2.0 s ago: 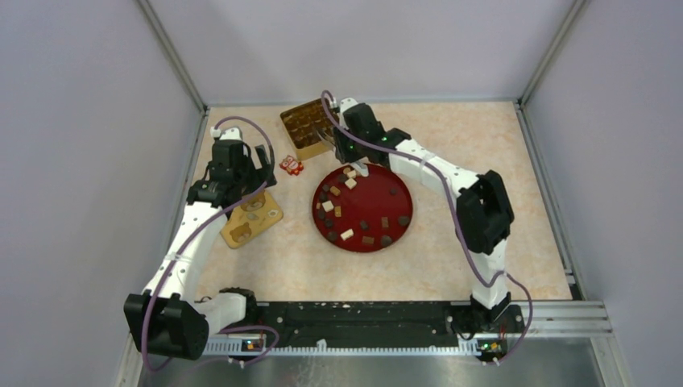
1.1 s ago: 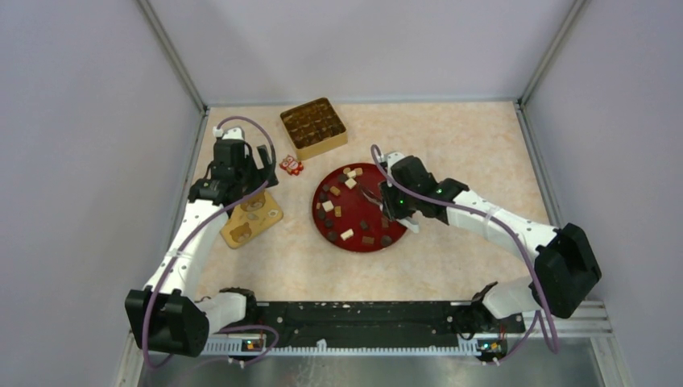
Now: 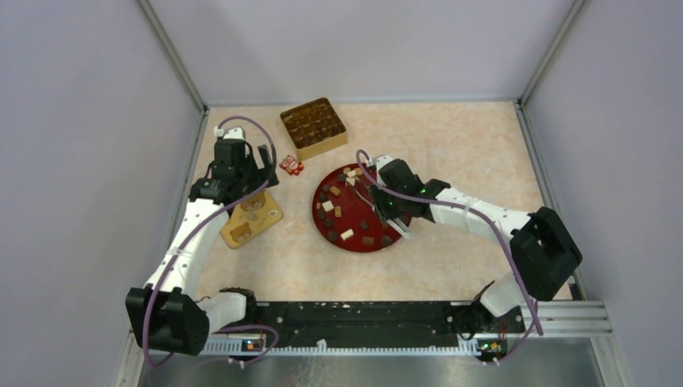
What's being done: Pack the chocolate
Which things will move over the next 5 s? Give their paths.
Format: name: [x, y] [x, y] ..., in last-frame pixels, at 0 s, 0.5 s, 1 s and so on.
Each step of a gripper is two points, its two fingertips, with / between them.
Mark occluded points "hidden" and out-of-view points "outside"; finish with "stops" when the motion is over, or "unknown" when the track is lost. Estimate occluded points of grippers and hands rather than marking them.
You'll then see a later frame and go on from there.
metal tongs: [379, 208] [377, 210] [376, 210] [375, 210] [374, 211] [374, 211] [377, 200] [364, 159] [344, 126] [341, 127] [341, 134]
white chocolate piece: [350, 182] [348, 180] [347, 180] [347, 180] [345, 183] [345, 183] [347, 170] [336, 124] [323, 96] [323, 97] [325, 103]
robot's right gripper: [377, 213]/[386, 209] [374, 214]/[383, 209] [373, 214]/[382, 209] [371, 213]/[380, 208] [370, 216]/[377, 211] [371, 215]/[377, 211] [373, 203]/[379, 199] [363, 159]/[370, 156] [342, 127]/[349, 125] [339, 131]/[345, 129] [341, 136]/[347, 134]

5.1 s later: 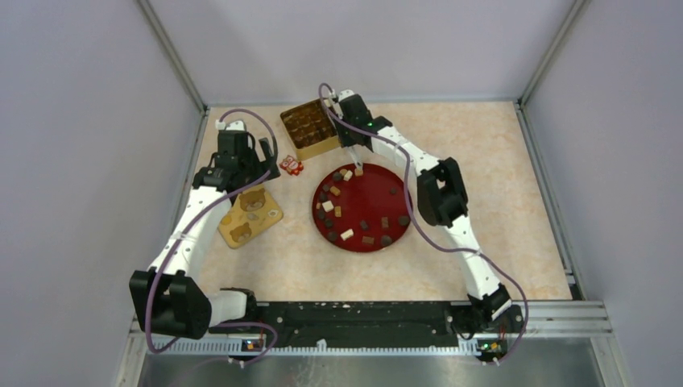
metal tongs: [341, 135] [343, 137] [344, 140] [345, 140] [345, 138] [346, 136] [347, 135] [372, 140] [416, 151] [444, 167] [455, 182]
robot's left gripper: [246, 180]/[275, 170] [246, 180]/[275, 170] [246, 180]/[275, 170] [245, 179]/[275, 169] [245, 180]/[275, 170] [245, 179]/[274, 169] [245, 179]/[274, 169] [245, 179]/[275, 169] [247, 181]/[276, 171] [245, 185]/[274, 175] [232, 202]/[258, 187]
robot's right gripper: [342, 140]/[348, 138] [344, 145]/[350, 143] [343, 146]/[349, 144] [343, 146]/[349, 144] [343, 143]/[350, 140] [343, 143]/[351, 140] [344, 143]/[350, 140] [353, 137]/[357, 135] [404, 140]/[409, 140] [451, 178]/[456, 179] [448, 172]/[467, 177]

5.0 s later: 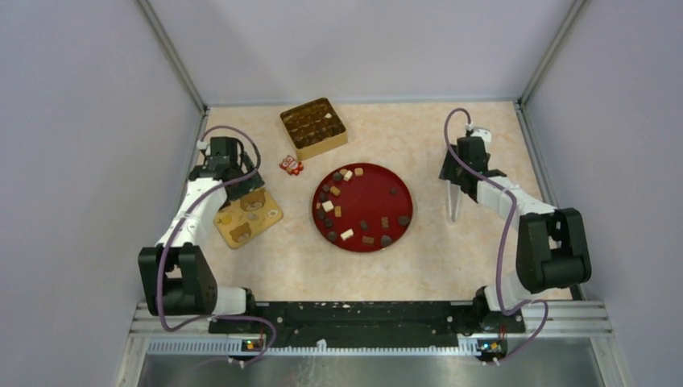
round red plate with chocolates: [362, 207] [362, 207] [363, 207] [373, 208] [397, 205] [409, 203] stops
yellow lid with bear pictures: [249, 216] [249, 216] [249, 216] [249, 216] [249, 216] [248, 215] [245, 213] [249, 217] [268, 238] [278, 247] [292, 241]
robot's left gripper: [231, 202]/[257, 187] [239, 203]/[265, 187] [242, 200]/[268, 184] [243, 200]/[269, 185] [245, 200]/[270, 185] [239, 206]/[264, 190] [224, 190]/[243, 171] [222, 198]/[240, 178] [268, 211]/[292, 196] [229, 251]/[252, 230] [266, 251]/[284, 229]
robot's right gripper: [448, 171]/[467, 176] [395, 170]/[412, 168] [398, 180]/[406, 179] [416, 191]/[418, 190] [448, 202]/[450, 202] [452, 188]/[464, 191] [383, 169]/[394, 167] [372, 176]/[383, 175] [365, 180]/[376, 178] [334, 206]/[348, 200] [322, 212]/[337, 206]

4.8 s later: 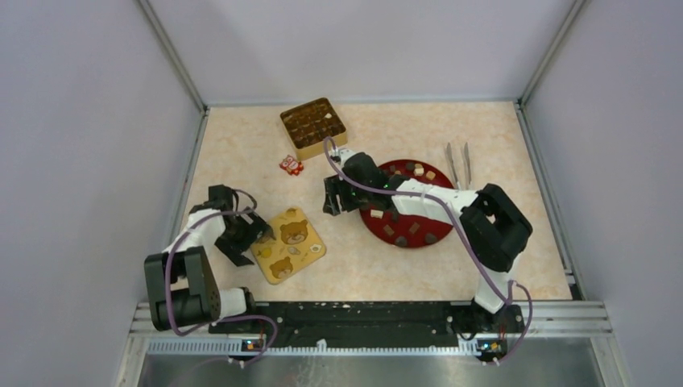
yellow lid with bear pictures: [286, 246] [303, 230] [305, 229] [305, 225] [304, 216] [300, 209] [294, 200] [286, 153] [296, 112] [316, 107] [316, 113]
robot's left gripper: [254, 262]/[274, 239] [272, 241]/[289, 221] [271, 256]/[289, 234] [285, 250]/[298, 228] [283, 231]/[295, 213] [288, 219]/[291, 214] [283, 205]/[284, 203] [277, 155]/[278, 153] [285, 115]/[285, 113] [306, 110]/[306, 108] [304, 118]/[304, 116]
robot's right gripper: [324, 209]/[339, 203] [321, 219]/[337, 214] [324, 216]/[340, 213] [320, 218]/[335, 215] [318, 217]/[333, 215] [316, 218]/[330, 215] [326, 213]/[341, 211] [362, 164]/[379, 165] [362, 165]/[379, 165] [355, 140]/[371, 141] [352, 117]/[367, 120]

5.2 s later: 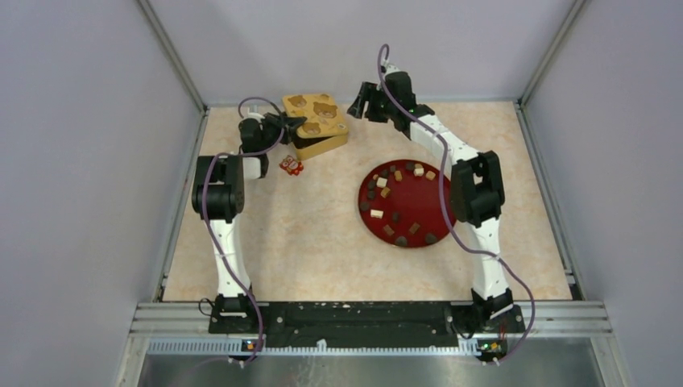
yellow lid with bear pictures: [316, 115] [315, 119] [314, 122] [314, 122] [314, 123] [314, 123] [314, 123] [314, 123] [315, 133] [318, 147] [319, 149]
gold chocolate box with compartments: [314, 128] [314, 128] [314, 128] [314, 128] [314, 128] [314, 128] [314, 128] [314, 129] [315, 138] [318, 152] [319, 155]
small red and white owl figure: [291, 165] [291, 165] [291, 165] [291, 165] [291, 165] [291, 165] [291, 165] [291, 165] [287, 169] [282, 176] [282, 176]
robot's left gripper: [305, 119]/[305, 117] [304, 129]/[305, 120] [298, 136]/[301, 123] [291, 138]/[296, 119] [284, 141]/[294, 122] [287, 145]/[297, 128] [289, 142]/[295, 133] [290, 141]/[294, 133] [289, 146]/[294, 139] [289, 165]/[298, 156] [281, 161]/[296, 149]
robot's right gripper: [349, 112]/[364, 114] [346, 120]/[361, 123] [347, 124]/[361, 126] [347, 127]/[362, 130] [340, 117]/[354, 119] [338, 116]/[349, 117] [334, 118]/[344, 120] [332, 120]/[341, 121] [337, 136]/[342, 136] [340, 160]/[350, 161] [337, 125]/[349, 125]

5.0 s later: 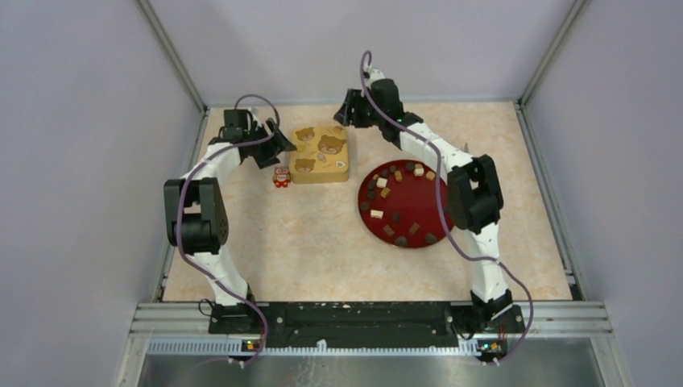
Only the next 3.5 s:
robot's left gripper: [280, 160]/[296, 148] [292, 154]/[305, 142] [298, 155]/[311, 142] [302, 137]/[313, 125] [300, 138]/[312, 126] [298, 161]/[311, 150] [290, 161]/[306, 149] [255, 159]/[281, 150]
robot's right gripper: [335, 118]/[347, 119] [319, 128]/[329, 130] [324, 125]/[334, 126] [319, 109]/[330, 110] [326, 130]/[337, 132] [326, 142]/[337, 143] [333, 147]/[345, 147] [391, 130]/[420, 131]

